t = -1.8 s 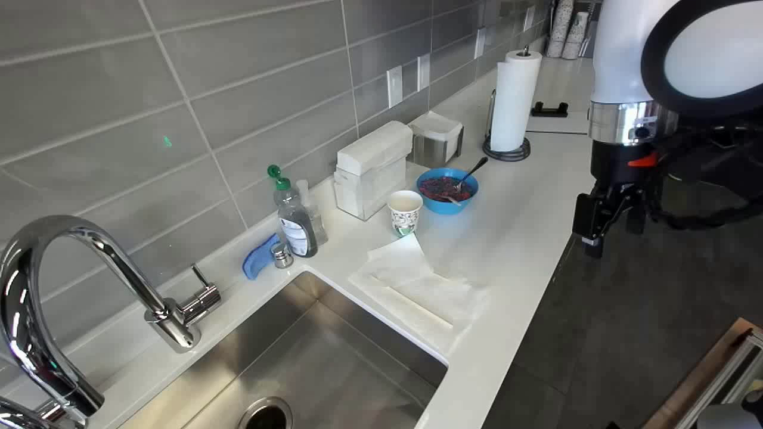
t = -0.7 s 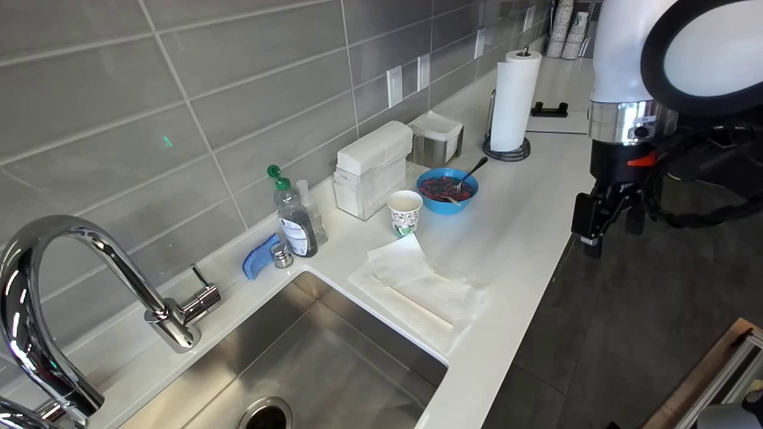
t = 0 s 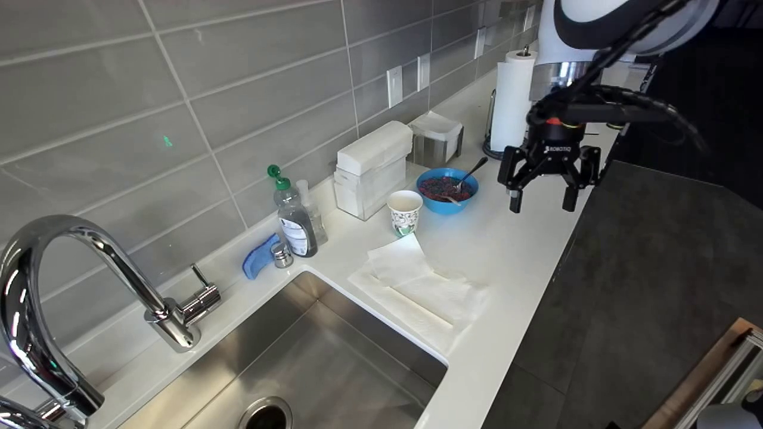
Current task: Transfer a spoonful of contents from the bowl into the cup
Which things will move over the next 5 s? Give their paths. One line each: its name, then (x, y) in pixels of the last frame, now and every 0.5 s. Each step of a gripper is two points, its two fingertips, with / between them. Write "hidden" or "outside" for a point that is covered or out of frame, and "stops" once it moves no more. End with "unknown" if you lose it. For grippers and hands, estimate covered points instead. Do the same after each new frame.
gripper: (568, 210)/(519, 212) (536, 205)/(489, 203) (519, 195)/(477, 194) (512, 192)/(471, 190) (484, 193)/(448, 187) (468, 196)/(441, 191) (460, 196)/(443, 193) (458, 201)/(442, 198) (454, 201)/(443, 199) stops

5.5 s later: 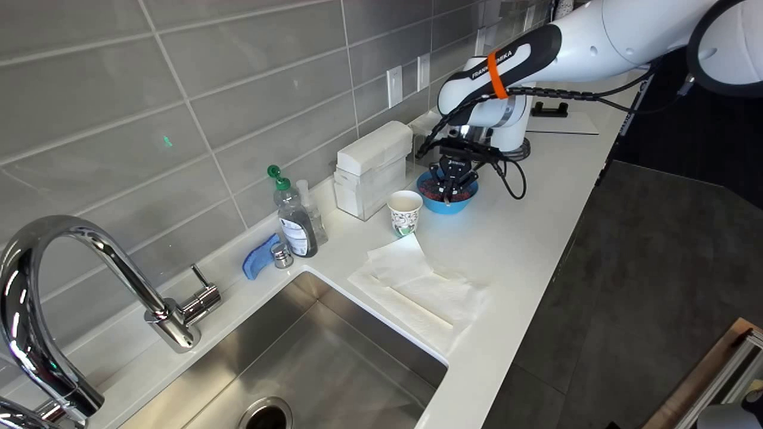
light wooden spoon: (444, 198) (441, 196) (438, 194) (436, 193) (436, 192) (436, 191) (440, 186) (450, 179) (455, 177) (456, 179) (449, 188)
gripper: (448, 201)/(444, 200) (446, 200)/(441, 199) (441, 198)/(437, 197) (438, 197)/(433, 196) (435, 196)/(431, 194) (438, 196)/(433, 195) (443, 187)/(438, 186) (454, 179)/(449, 179) (460, 173)/(455, 173) (457, 175)/(453, 177) (443, 189)/(439, 191)

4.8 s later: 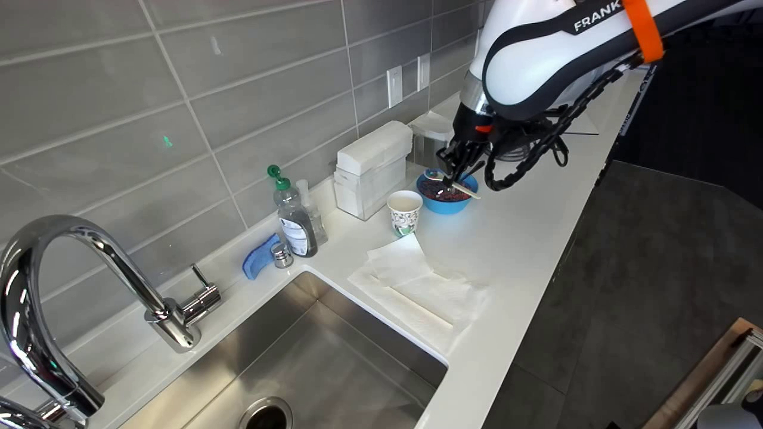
light wooden spoon: (453, 185) (443, 193) (430, 195) (418, 205) (414, 204) (411, 203) (408, 203) (405, 201) (401, 194) (400, 190) (400, 188)
gripper: (452, 183)/(448, 184) (441, 191)/(437, 193) (430, 195)/(426, 197) (419, 205)/(415, 206) (415, 205)/(411, 206) (408, 201)/(405, 200) (406, 203)/(402, 202) (403, 201)/(400, 199) (401, 194)/(399, 192) (400, 193)/(398, 190) (397, 189)/(395, 186)

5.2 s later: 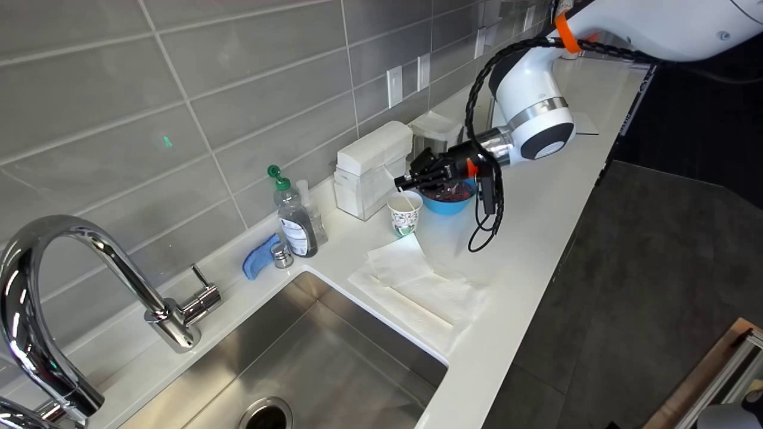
light wooden spoon: (399, 187) (405, 179) (416, 174) (434, 174) (452, 174) (460, 172) (465, 169) hidden hidden hidden hidden
gripper: (398, 190)/(396, 187) (398, 184)/(396, 182) (419, 173)/(415, 172) (451, 182)/(447, 183) (456, 178)/(452, 179) (462, 171)/(458, 172) (463, 172)/(459, 173) (477, 172)/(473, 175) (476, 160)/(474, 164) (469, 148)/(467, 152) (468, 140)/(466, 145)

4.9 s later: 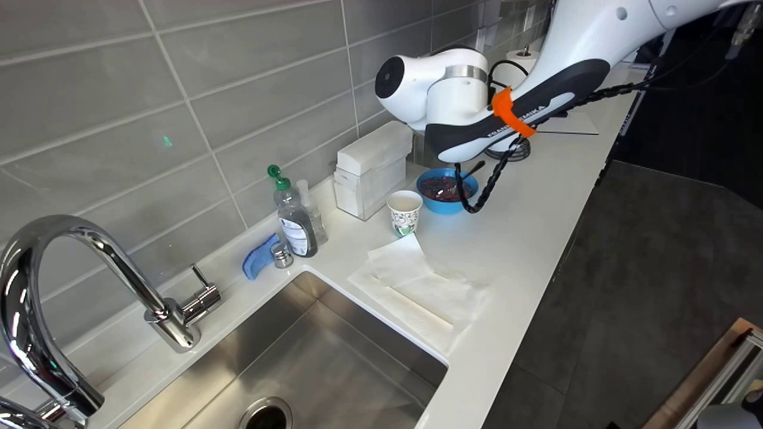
light wooden spoon: hidden hidden hidden (474, 172) (474, 179) (465, 183) (453, 188) (443, 192) (438, 193) stops
gripper: (467, 141)/(466, 146) (466, 131)/(464, 136) (473, 145)/(471, 150) (473, 168)/(471, 172) (476, 180)/(473, 183) (472, 178)/(468, 181) (454, 186)/(451, 189) (444, 192)/(440, 194) (437, 192)/(433, 194) stops

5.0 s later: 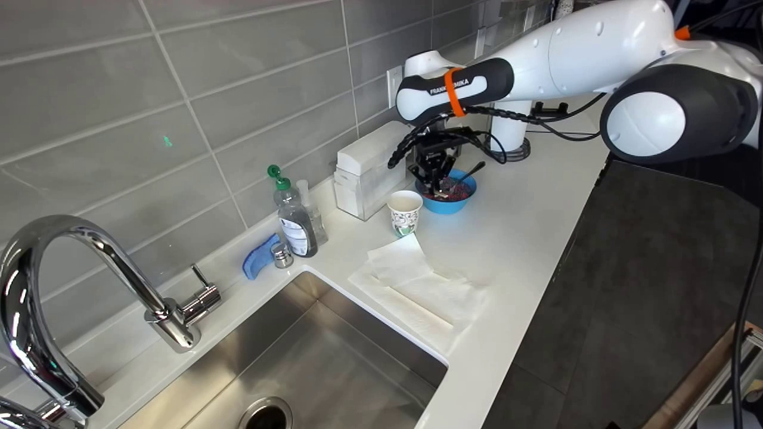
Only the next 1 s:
gripper: (438, 192)/(434, 193) (446, 187)/(428, 192) (436, 160)/(411, 164)

